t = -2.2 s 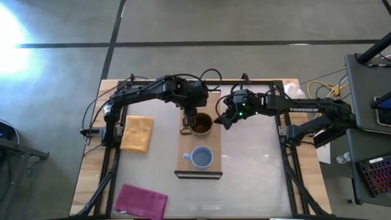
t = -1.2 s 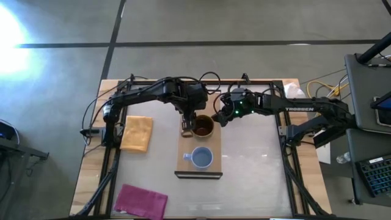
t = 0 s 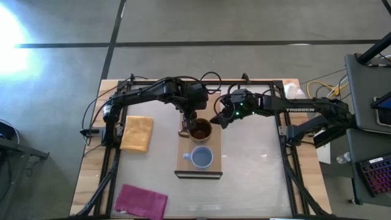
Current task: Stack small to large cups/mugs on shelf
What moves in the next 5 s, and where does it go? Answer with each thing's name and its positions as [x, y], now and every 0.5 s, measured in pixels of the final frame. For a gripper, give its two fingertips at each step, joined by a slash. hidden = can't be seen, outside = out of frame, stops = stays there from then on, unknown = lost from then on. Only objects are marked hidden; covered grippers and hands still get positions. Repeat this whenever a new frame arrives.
robot's left gripper: [194, 111]/[195, 115] [196, 106]/[197, 111] [202, 102]/[202, 107] [196, 96]/[197, 100] [181, 102]/[182, 106] [180, 105]/[181, 109] [181, 106]/[182, 109] [184, 103]/[185, 107] [184, 104]/[185, 108] stops
robot's right gripper: [209, 122]/[211, 120] [221, 110]/[223, 108] [243, 92]/[246, 92] [242, 91]/[245, 90] [239, 98]/[242, 97] [229, 118]/[231, 117] [215, 132]/[217, 131] [207, 145]/[209, 145] [201, 147]/[203, 147] [198, 145]/[200, 145] [198, 140]/[200, 140]

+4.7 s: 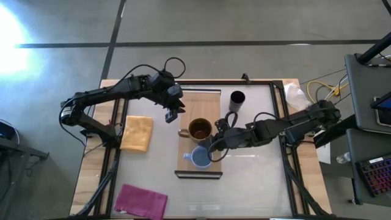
robot's left gripper: [185, 107]/[185, 111] [187, 106]/[187, 110] [187, 109]/[187, 113] [189, 112]/[190, 116] [190, 119]/[190, 123] [192, 117]/[192, 121] [192, 114]/[192, 118] [187, 115]/[188, 119] [177, 100]/[178, 104] [165, 102]/[166, 105] [165, 104]/[166, 108]
robot's right gripper: [198, 143]/[201, 143] [198, 140]/[200, 140] [198, 142]/[200, 142] [198, 142]/[201, 142] [200, 143]/[203, 142] [200, 142]/[203, 141] [202, 138]/[205, 137] [241, 110]/[244, 110] [248, 100]/[255, 99] [241, 98]/[248, 97] [238, 100]/[244, 99]

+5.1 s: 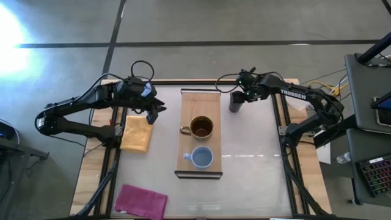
tall black cup: [236, 101] [238, 101] [230, 90] [212, 97] [204, 100] [202, 103] [202, 104] [202, 103] stops
robot's left gripper: [165, 104]/[167, 108] [164, 104]/[166, 108] [165, 104]/[167, 108] [169, 101]/[171, 105] [186, 105]/[188, 108] [191, 105]/[192, 109] [194, 105]/[195, 108] [193, 105]/[195, 109] stops
robot's right gripper: [238, 100]/[243, 99] [243, 96]/[243, 96] [238, 85]/[238, 85] [216, 88]/[216, 88] [209, 92]/[209, 92] [206, 96]/[206, 96] [206, 97]/[206, 97] [203, 97]/[205, 96] [203, 96]/[205, 94] [203, 95]/[206, 92] [206, 92]/[210, 89]

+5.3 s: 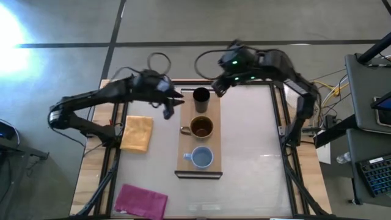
robot's left gripper: [184, 97]/[185, 101] [159, 110]/[158, 115] [139, 117]/[138, 123] [135, 117]/[134, 122] [151, 130]/[151, 134] [156, 133]/[156, 136] [158, 134]/[158, 137] stops
robot's right gripper: [213, 84]/[216, 81] [226, 123]/[226, 118] [247, 114]/[245, 110] [264, 124]/[262, 121] [263, 130]/[262, 128] [249, 132]/[248, 130] stops

